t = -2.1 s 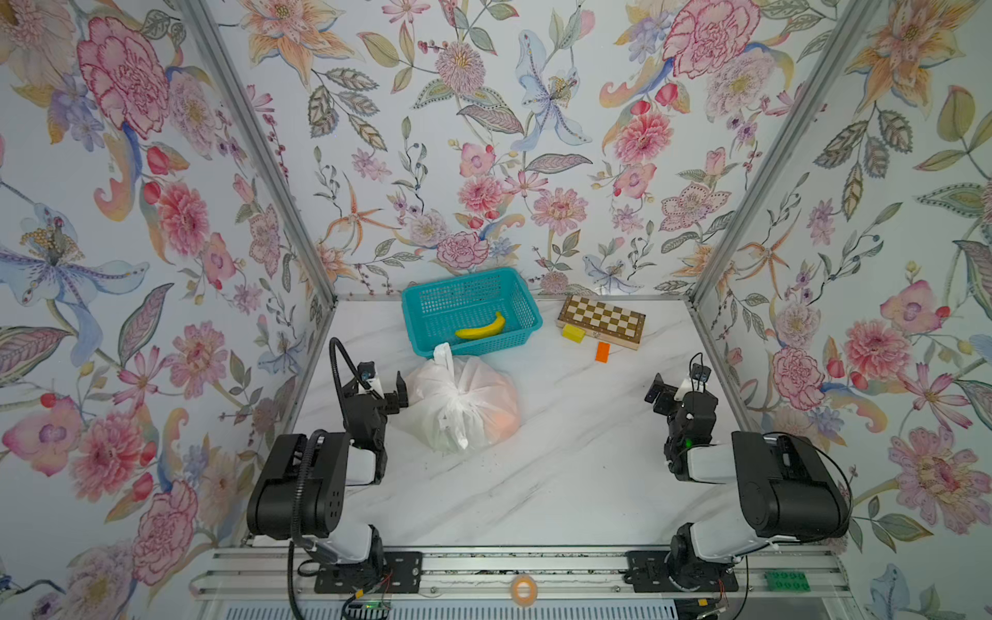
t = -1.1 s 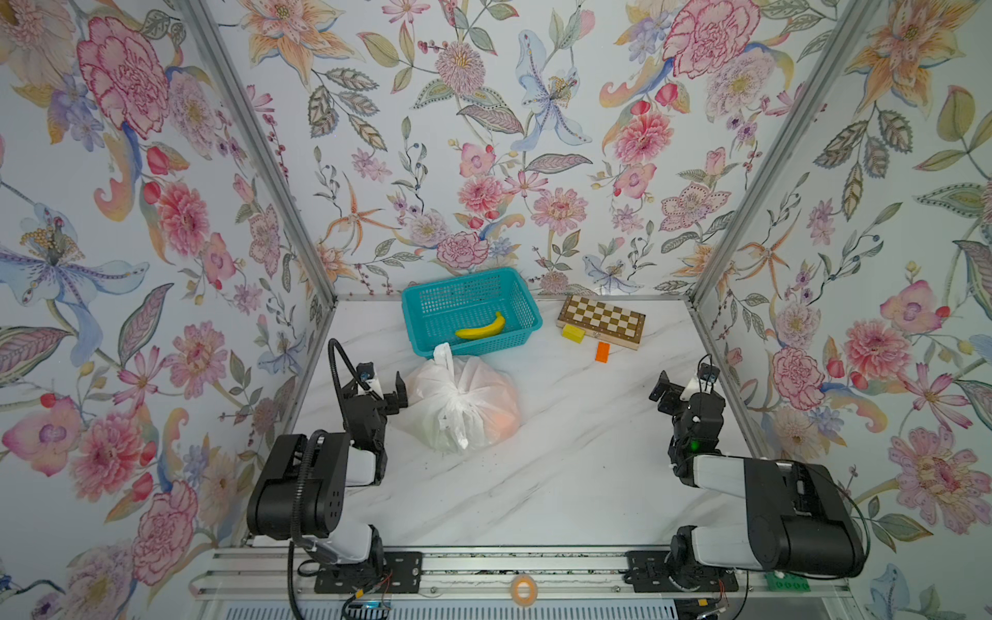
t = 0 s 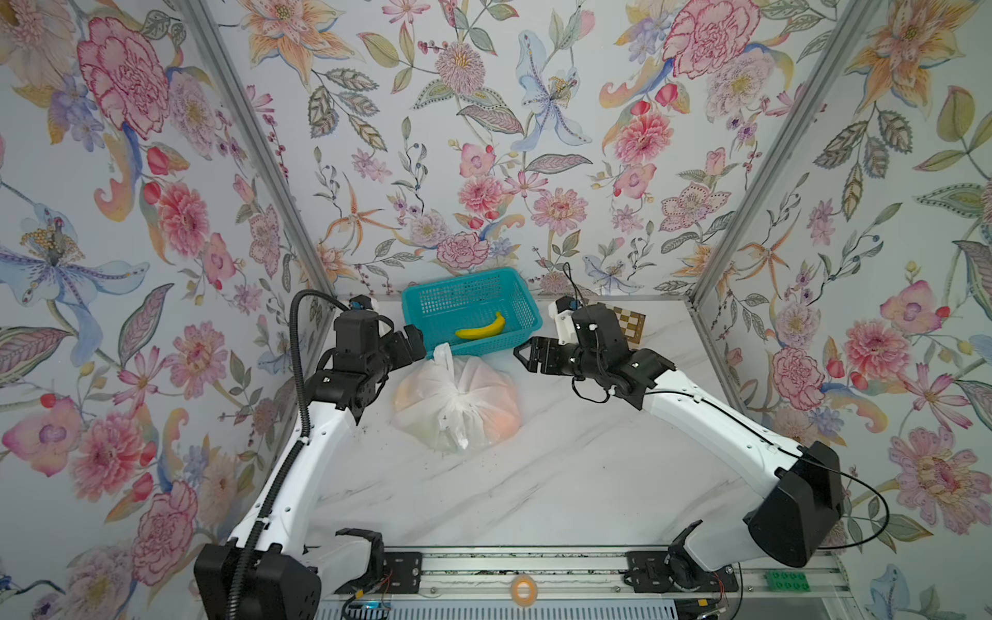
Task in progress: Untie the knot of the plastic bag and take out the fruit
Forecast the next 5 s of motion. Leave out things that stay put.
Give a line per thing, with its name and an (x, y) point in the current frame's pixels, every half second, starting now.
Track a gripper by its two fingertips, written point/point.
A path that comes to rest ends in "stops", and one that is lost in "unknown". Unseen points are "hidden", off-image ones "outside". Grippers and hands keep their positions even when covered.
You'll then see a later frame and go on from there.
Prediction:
robot's left gripper: (384, 348)/(422, 334) (420, 384)/(445, 373) (437, 392)/(454, 383) (446, 392)/(449, 390) (445, 387)/(446, 386) (428, 382)/(436, 377) (423, 377)/(440, 368) (432, 398)/(455, 388) (442, 401)/(452, 397) (447, 402)/(448, 402) (430, 401)/(431, 401)
robot's right gripper: (516, 351)/(542, 354) (470, 376)/(491, 376) (468, 394)/(484, 392) (476, 397)/(477, 397) (501, 390)/(501, 390) (513, 381)/(519, 382) (468, 365)/(485, 358) (457, 390)/(471, 381) (461, 400)/(475, 391) (469, 401)/(470, 400) (490, 390)/(491, 390)

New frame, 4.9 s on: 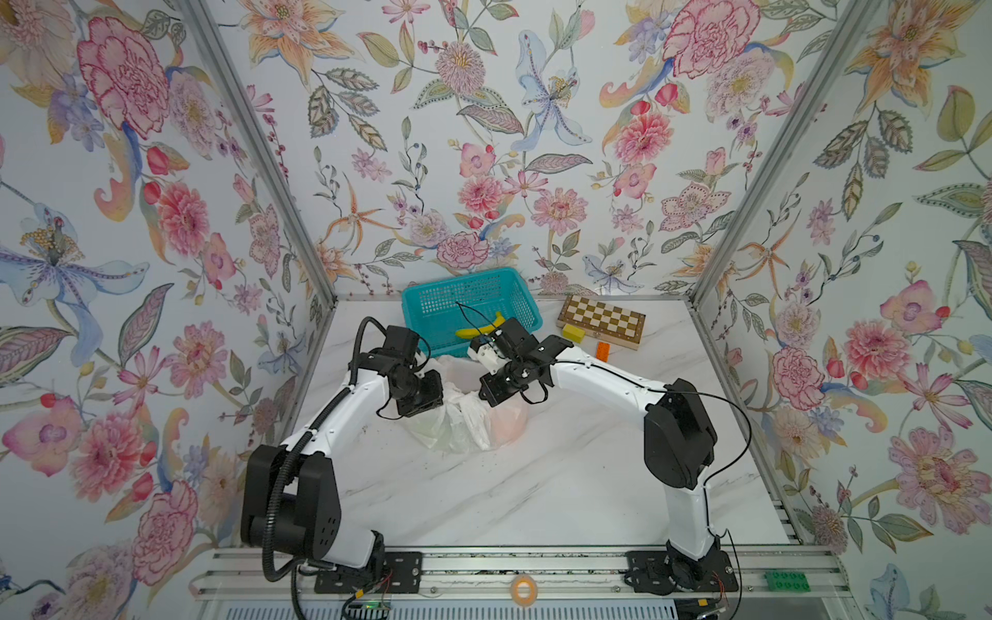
white plastic bag: (463, 405) (461, 403) (462, 403) (463, 404) (463, 405) (464, 406) (465, 398) (454, 367) (460, 377) (468, 388) (463, 391)
robot's left gripper: (439, 403)/(440, 402) (416, 400)/(416, 400) (407, 367)/(436, 363) (438, 365)/(458, 398) (452, 379)/(465, 408) (456, 393)/(457, 394) (433, 355)/(434, 355) (439, 303)/(440, 303) (440, 319)/(443, 318) (411, 354)/(430, 345) (410, 393)/(437, 375)
robot's right gripper: (481, 396)/(482, 396) (507, 387)/(507, 387) (485, 353)/(501, 350) (453, 352)/(472, 351) (451, 364)/(461, 364) (457, 363)/(458, 363) (493, 350)/(493, 350) (480, 406)/(481, 405) (471, 407)/(483, 393) (478, 329)/(499, 319) (457, 375)/(476, 367)

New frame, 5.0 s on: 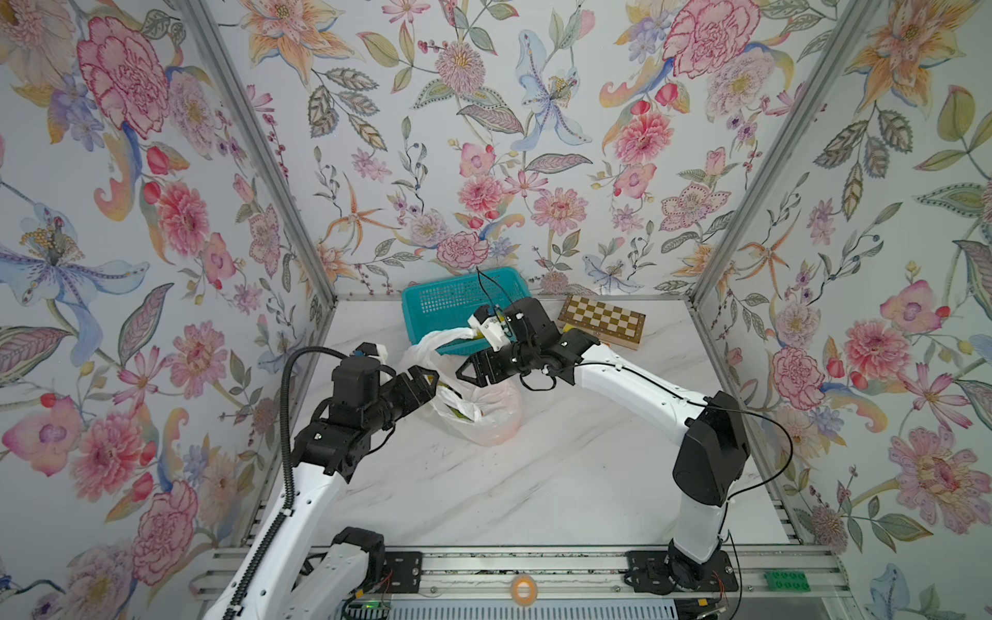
orange: hidden hidden (443, 370) hidden hidden hidden hidden hidden (460, 394) (463, 393) (466, 386)
robot's left gripper: (410, 393)/(437, 375) (417, 394)/(435, 381) (413, 397)/(414, 397) (385, 383)/(386, 383) (374, 367)/(404, 360) (405, 337)/(443, 339) (425, 350)/(440, 349) (429, 344)/(432, 343) (417, 333)/(418, 333) (404, 324)/(405, 324) (395, 322)/(412, 321)
robot's right gripper: (457, 375)/(476, 367) (440, 393)/(462, 383) (472, 369)/(472, 368) (516, 321)/(517, 321) (509, 326)/(510, 326) (501, 329)/(520, 330) (492, 336)/(515, 332) (443, 364)/(467, 348) (451, 414)/(472, 394) (494, 467)/(514, 443) (462, 422)/(487, 399)

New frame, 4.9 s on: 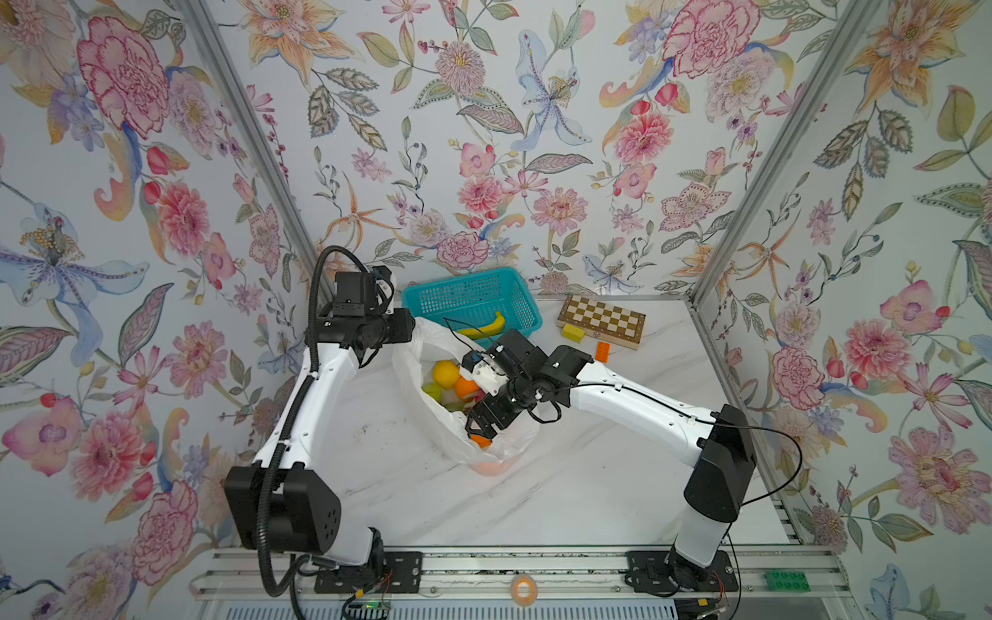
orange: (467, 386) (465, 384) (469, 386) (469, 385) (468, 383) hidden hidden (456, 377) (458, 374) (475, 344) (476, 325)
robot's left gripper: (397, 323)/(413, 322) (396, 344)/(413, 340) (421, 429)/(432, 426) (424, 421)/(438, 417) (415, 409)/(431, 404) (417, 412)/(433, 407) (415, 413)/(437, 407) (409, 400)/(439, 395) (410, 376)/(443, 374) (422, 341)/(458, 365) (449, 295)/(470, 338)
robot's right gripper: (468, 430)/(492, 407) (451, 415)/(477, 399) (493, 408)/(525, 397) (480, 398)/(512, 384) (450, 384)/(478, 372) (455, 386)/(485, 376) (454, 385)/(480, 378) (454, 378)/(472, 374) (451, 366)/(470, 363) (463, 339)/(481, 338) (467, 315)/(483, 317)

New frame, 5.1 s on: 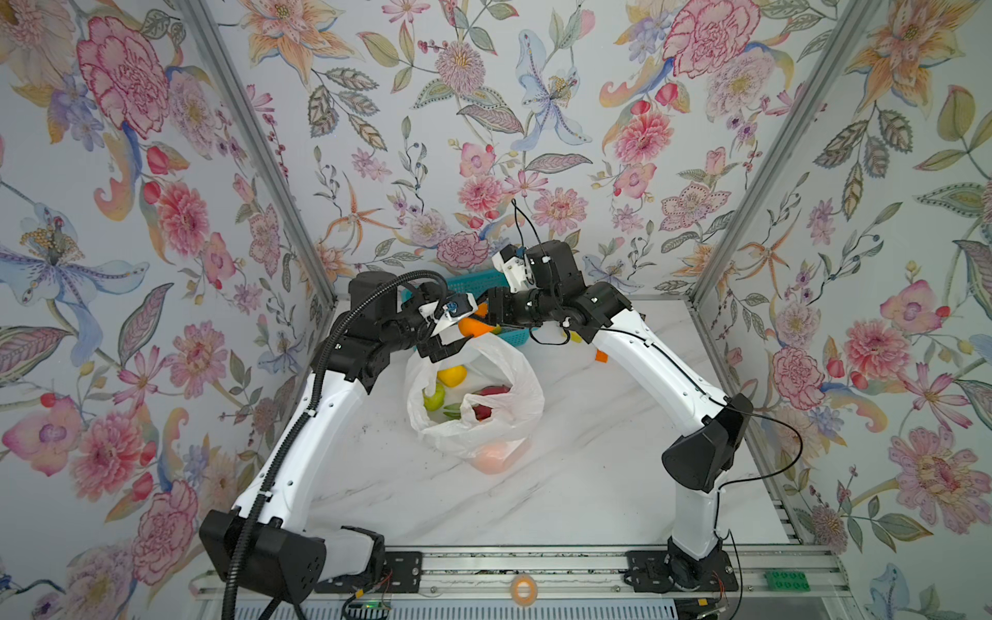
orange: (474, 322) (481, 315) (481, 310) (481, 285) (459, 254) hidden hidden hidden (453, 315) stops
robot's left gripper: (455, 295)/(471, 336) (468, 289)/(479, 328) (478, 293)/(485, 319) (471, 276)/(483, 295) (430, 260)/(448, 264) (433, 307)/(449, 304) (444, 323)/(458, 318) (439, 321)/(466, 312) (421, 278)/(454, 269) (397, 317)/(438, 312) (403, 388)/(443, 389)
robot's right gripper: (466, 312)/(482, 315) (471, 301)/(486, 305) (468, 296)/(483, 301) (492, 279)/(516, 290) (530, 277)/(559, 292) (533, 283)/(562, 298) (533, 284)/(561, 299) (537, 284)/(566, 300) (519, 293)/(549, 306) (480, 329)/(510, 334) (462, 417)/(491, 413)

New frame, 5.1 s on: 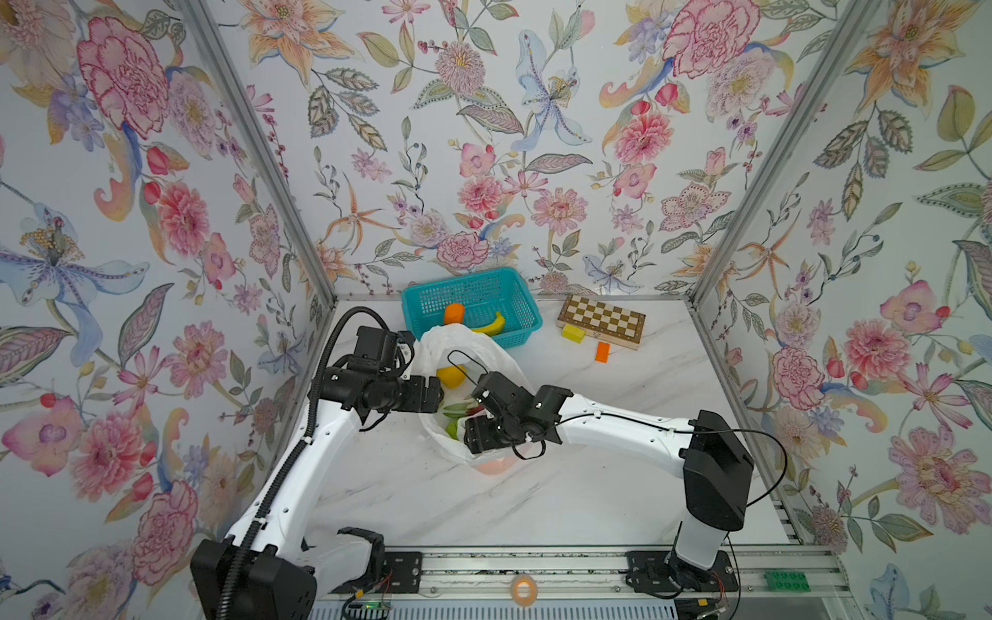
robot's left gripper: (403, 394)/(443, 396) (410, 420)/(448, 424) (408, 420)/(444, 420) (404, 417)/(438, 414) (404, 417)/(439, 414) (404, 417)/(439, 414) (405, 416)/(439, 414) (402, 414)/(440, 413) (392, 385)/(434, 384) (408, 372)/(439, 373) (424, 346)/(451, 348)
robot's right gripper: (466, 441)/(495, 435) (480, 473)/(512, 465) (454, 398)/(487, 398) (457, 397)/(483, 400) (473, 386)/(499, 400) (493, 398)/(518, 417) (490, 388)/(521, 410) (484, 383)/(508, 399) (474, 392)/(501, 404) (473, 393)/(498, 404) (466, 387)/(489, 396)

